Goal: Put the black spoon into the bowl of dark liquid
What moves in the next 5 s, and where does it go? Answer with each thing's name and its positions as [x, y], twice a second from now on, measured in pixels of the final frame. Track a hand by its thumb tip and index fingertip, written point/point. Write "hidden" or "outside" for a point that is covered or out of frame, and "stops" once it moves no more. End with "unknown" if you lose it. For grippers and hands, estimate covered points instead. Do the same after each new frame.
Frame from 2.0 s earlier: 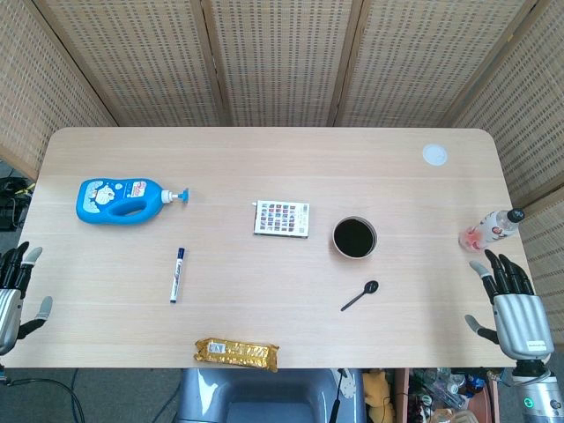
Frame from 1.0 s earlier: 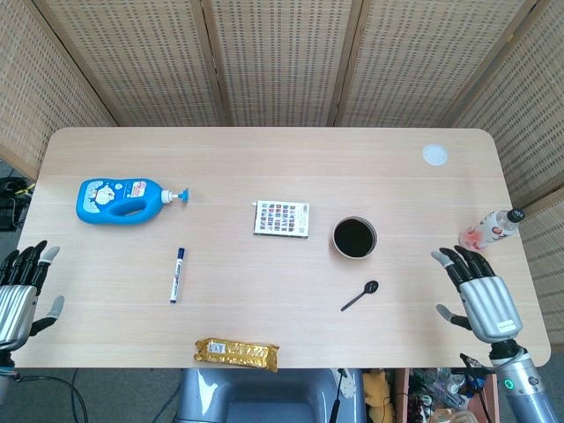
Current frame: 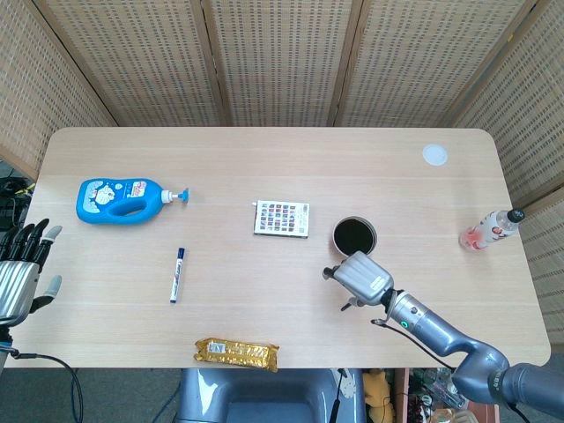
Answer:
black spoon: [360, 295] [360, 295] [360, 295] [360, 295] [360, 295] [360, 295] [360, 295] [360, 295] [360, 294] [361, 290] [360, 283]
left robot hand: [59, 277]/[61, 226] [63, 278]/[65, 228] [63, 280]/[66, 231] [62, 282]/[65, 234] stops
right robot hand: [350, 300]/[324, 276] [349, 299]/[330, 280] [349, 300]/[332, 286] [347, 302]/[334, 292] [347, 303]/[335, 297] [347, 303]/[337, 299] [347, 304]/[338, 300] [347, 305]/[338, 302] [350, 305]/[341, 303] [353, 302]/[343, 300] [353, 293]/[344, 287]

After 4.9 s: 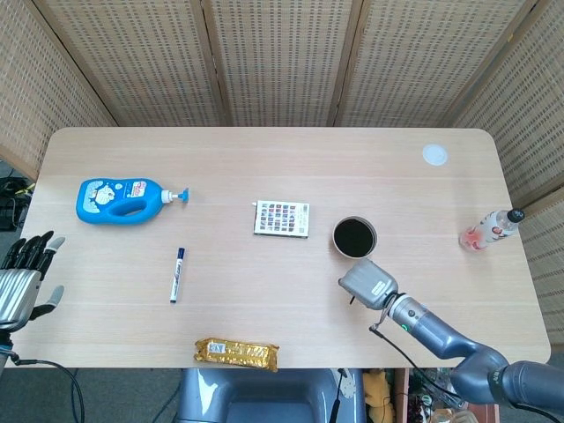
black spoon: [361, 286] [353, 274] [344, 258] [341, 248] [347, 244] [345, 246] [347, 241] [345, 245] [345, 240] [351, 247] [348, 240]
left robot hand: [62, 286]/[64, 238] [63, 287]/[66, 239] [57, 289]/[60, 241] [54, 293]/[55, 244] [58, 293]/[60, 244] [59, 292]/[61, 244] [56, 295]/[57, 246] [56, 295]/[58, 246] [53, 297]/[53, 249] [58, 295]/[59, 247] [53, 299]/[53, 250]
right robot hand: [354, 295]/[345, 289] [349, 285]/[340, 279] [339, 269]/[331, 263] [335, 256]/[328, 252] [340, 251]/[333, 247] [338, 253]/[331, 249] [340, 247]/[333, 243] [338, 252]/[330, 247] [338, 246]/[331, 241] [345, 255]/[337, 250] [341, 246]/[334, 241]

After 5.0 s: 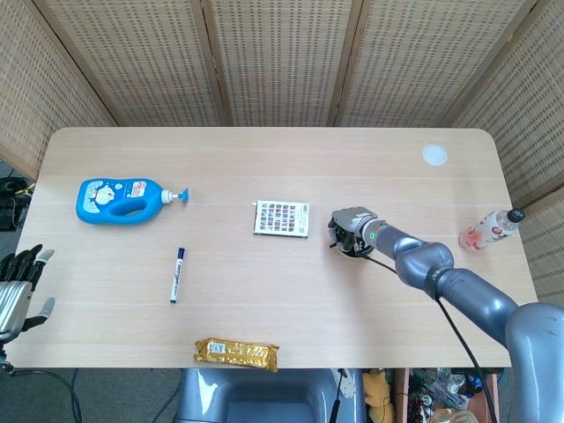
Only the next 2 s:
left robot hand: [53, 299]/[53, 250] [55, 298]/[56, 249] [55, 298]/[55, 249] [50, 295]/[48, 246] [40, 293]/[34, 245]
right robot hand: [341, 246]/[334, 241] [343, 245]/[336, 241] [339, 245]/[329, 232] [342, 244]/[329, 216] [364, 241]/[357, 209]

